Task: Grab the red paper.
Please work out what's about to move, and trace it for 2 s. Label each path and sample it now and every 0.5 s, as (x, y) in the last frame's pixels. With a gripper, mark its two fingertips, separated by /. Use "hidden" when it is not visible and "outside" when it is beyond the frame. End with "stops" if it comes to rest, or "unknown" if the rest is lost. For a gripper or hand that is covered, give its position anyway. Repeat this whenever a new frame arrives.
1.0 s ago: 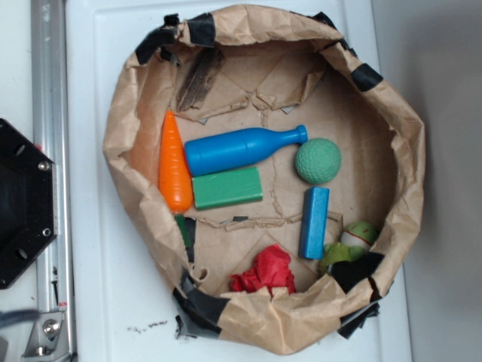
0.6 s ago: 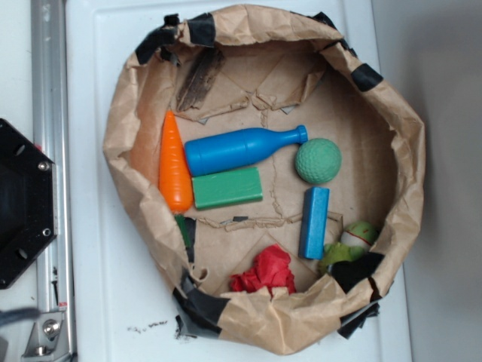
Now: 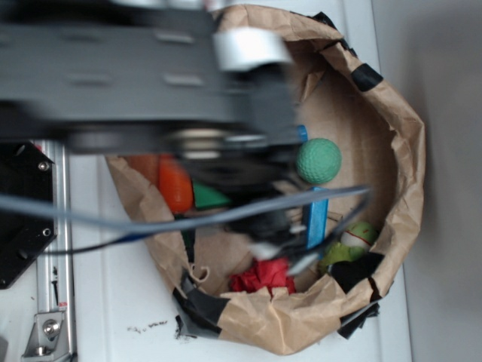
crumpled red paper: (266, 276) (266, 276) (266, 276) (252, 278) (234, 232)
black robot gripper: (212, 179)/(258, 235) (248, 200)/(295, 239) (249, 264)/(297, 290) (248, 273)/(278, 285) (242, 219)/(259, 234)

